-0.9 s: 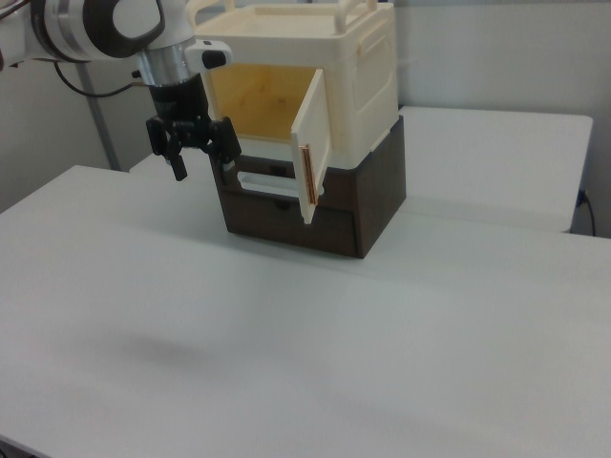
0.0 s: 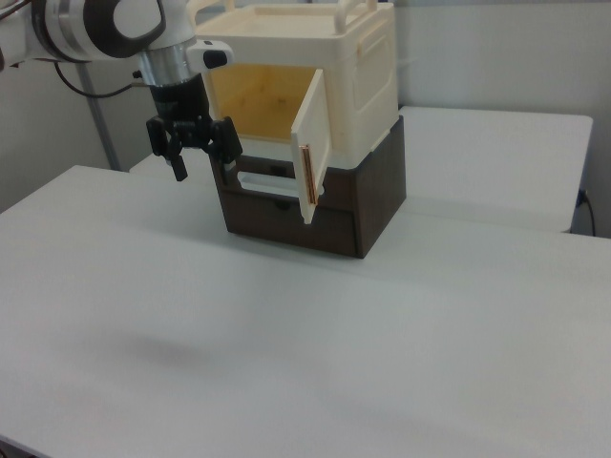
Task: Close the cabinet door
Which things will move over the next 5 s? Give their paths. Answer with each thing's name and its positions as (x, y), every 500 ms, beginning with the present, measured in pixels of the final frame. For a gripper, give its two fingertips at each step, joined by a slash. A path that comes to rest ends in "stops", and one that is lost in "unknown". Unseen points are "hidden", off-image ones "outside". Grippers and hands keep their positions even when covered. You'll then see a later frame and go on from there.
cream cabinet door with copper handle: (313, 142) (313, 142) (313, 142) (313, 142) (313, 142) (313, 142) (293, 130) (269, 116) (263, 109) (268, 105) (269, 104)
gripper: (229, 183)/(186, 180) (220, 188)/(200, 187) (206, 163)/(206, 163) (230, 116)/(230, 116) (311, 95)/(310, 95) (341, 130)/(341, 130) (283, 118)/(282, 118) (265, 105)/(265, 105) (269, 92)/(268, 92) (273, 86)/(272, 85) (273, 87)/(273, 87)

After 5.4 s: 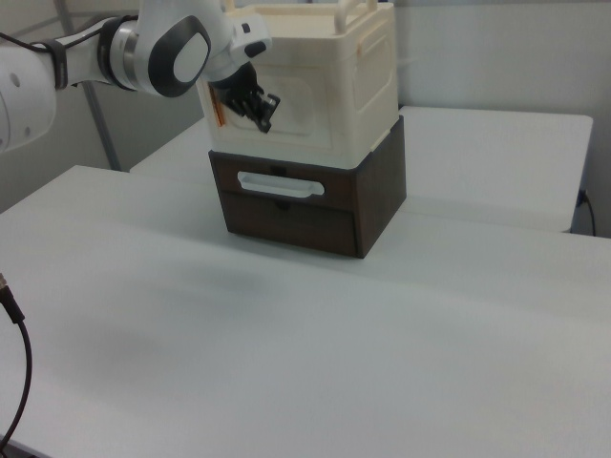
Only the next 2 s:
gripper: (267, 130)/(266, 130) (229, 171)/(228, 170) (209, 181)/(206, 180) (223, 186)/(190, 182) (231, 184)/(190, 177)

